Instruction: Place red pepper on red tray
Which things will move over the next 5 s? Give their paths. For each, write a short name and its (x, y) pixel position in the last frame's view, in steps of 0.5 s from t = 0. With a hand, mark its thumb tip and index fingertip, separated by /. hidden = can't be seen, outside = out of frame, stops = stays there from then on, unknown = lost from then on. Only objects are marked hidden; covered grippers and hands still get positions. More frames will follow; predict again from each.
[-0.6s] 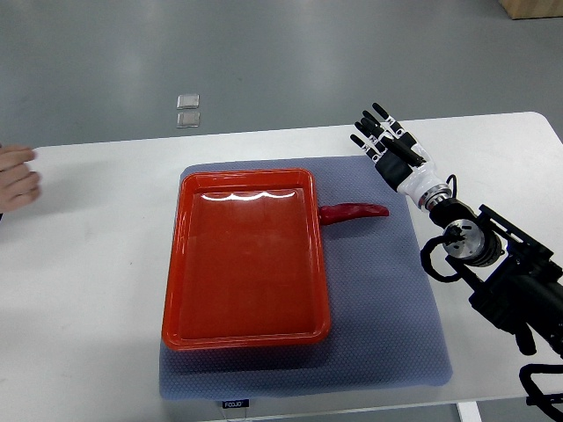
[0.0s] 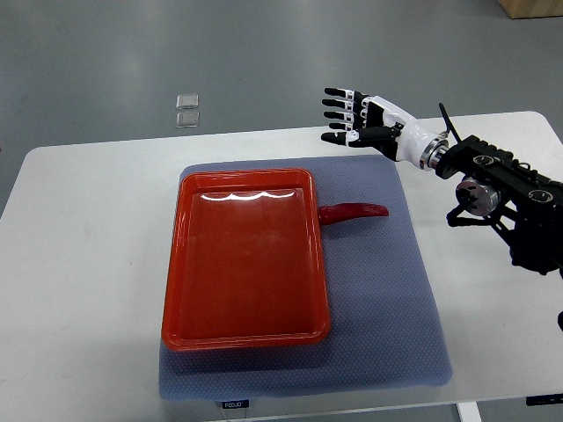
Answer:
red pepper: (353, 212) (353, 212) (353, 212) (353, 212) (356, 209) (361, 171) (331, 144) (255, 206) (232, 235) (243, 243) (246, 245)
black and white robot hand: (323, 137)/(329, 126) (334, 170)/(328, 146) (345, 203)/(327, 166) (352, 223)/(328, 185) (355, 220)/(336, 195) (362, 181)/(343, 161) (334, 153)/(313, 135) (256, 213)/(236, 197) (230, 239)/(205, 214) (239, 244)/(204, 203) (264, 167)/(244, 114)

